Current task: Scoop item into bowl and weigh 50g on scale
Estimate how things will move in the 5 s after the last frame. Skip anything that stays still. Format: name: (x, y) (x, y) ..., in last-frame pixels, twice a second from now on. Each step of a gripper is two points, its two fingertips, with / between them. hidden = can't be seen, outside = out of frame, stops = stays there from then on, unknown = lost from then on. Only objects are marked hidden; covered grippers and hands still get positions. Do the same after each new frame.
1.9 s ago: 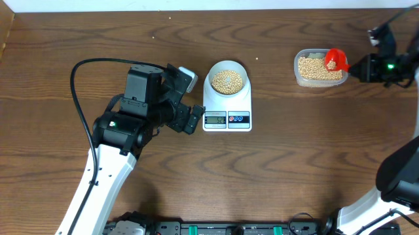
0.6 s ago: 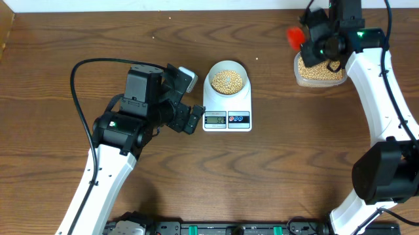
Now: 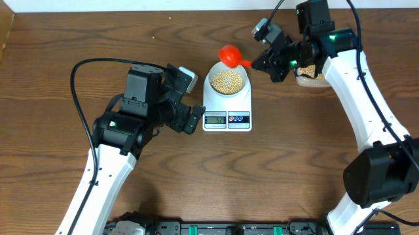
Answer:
red measuring scoop: (236, 59) (237, 70) (234, 69) (232, 70) (232, 72) (232, 74) (231, 77) (228, 79) (227, 80) (232, 75) (231, 69)
robot's right gripper: (254, 65)/(254, 65) (255, 75)/(255, 75) (249, 75)/(249, 75) (248, 75)/(248, 75) (248, 78)/(248, 78) (248, 80)/(248, 80) (245, 84)/(245, 84) (243, 84)/(243, 84) (241, 87)/(241, 87) (250, 81)/(250, 81) (246, 71)/(246, 71)

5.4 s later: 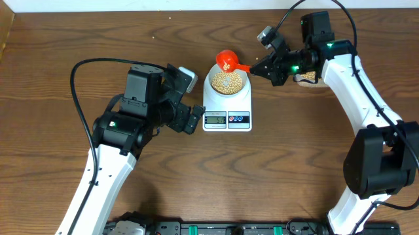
red measuring scoop: (233, 63) (254, 55) (291, 51) (323, 58) (325, 60) (300, 57) (262, 54) (232, 53) (234, 66) (231, 70) (229, 74)
robot's right gripper: (252, 70)/(252, 70) (259, 66)/(259, 66) (311, 60)/(311, 60) (341, 70)/(341, 70) (333, 71)/(333, 71) (332, 63)/(332, 63) (282, 35)/(282, 35) (245, 63)/(245, 63) (250, 72)/(250, 72) (245, 79)/(245, 79) (242, 82)/(242, 82)

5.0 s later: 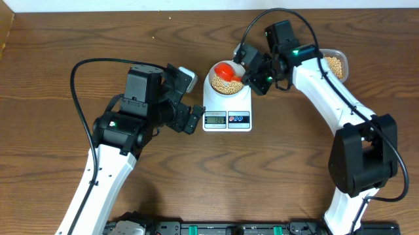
red measuring scoop: (229, 74) (228, 77) (229, 78) (234, 66) (236, 60) (237, 64) (234, 67) (232, 70) (230, 66) stops
robot's right gripper: (242, 82)/(242, 82) (241, 88)/(241, 88) (244, 84)/(244, 84) (250, 70)/(250, 70) (253, 66)/(253, 66) (251, 71)/(251, 71) (249, 73)/(249, 73) (247, 74)/(247, 74) (246, 70)/(246, 70) stops

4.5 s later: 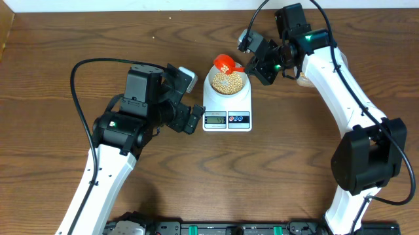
red measuring scoop: (230, 66) (230, 66) (230, 65) (229, 64) (229, 63) (237, 59) (236, 62) (236, 63) (251, 55) (314, 49) (345, 59)
robot's right gripper: (246, 70)/(246, 70) (246, 70)/(246, 70) (247, 69)/(247, 69) (246, 68)/(246, 68) (250, 67)/(250, 67) (257, 65)/(257, 65) (259, 66)/(259, 66) (255, 68)/(255, 68) (266, 61)/(266, 61) (338, 61)/(338, 61) (352, 68)/(352, 68)

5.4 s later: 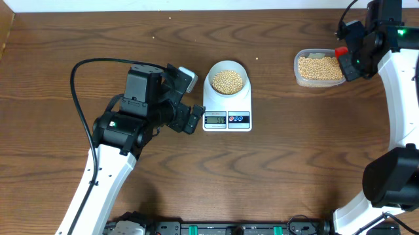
red measuring scoop: (344, 55) (334, 56) (320, 70) (315, 75) stops
robot's right gripper: (351, 67)/(351, 67) (335, 63)/(335, 63) (321, 61)/(330, 73) (312, 71)/(331, 94) (320, 74)/(344, 96) (336, 69)/(364, 87) (352, 74)/(387, 92) (356, 72)/(391, 90) (370, 77)/(412, 93) (377, 84)/outside (358, 85)/(405, 90)

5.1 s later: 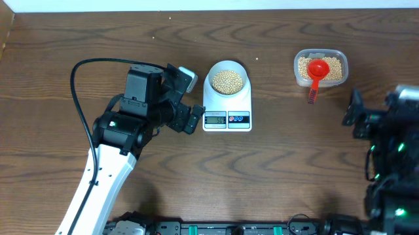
robot's left gripper: (176, 92)/(203, 109) (176, 92)/(203, 109) (176, 92)/(203, 109) (176, 92)/(203, 109) (176, 92)/(203, 109) (176, 92)/(203, 109) (176, 92)/(203, 109) (176, 93)/(203, 110) (128, 85)/(165, 97) (109, 125)/(147, 129) (118, 130)/(153, 133)
robot's right gripper: (353, 90)/(400, 94) (332, 117)/(374, 119) (329, 125)/(369, 127) (324, 130)/(363, 131) stops

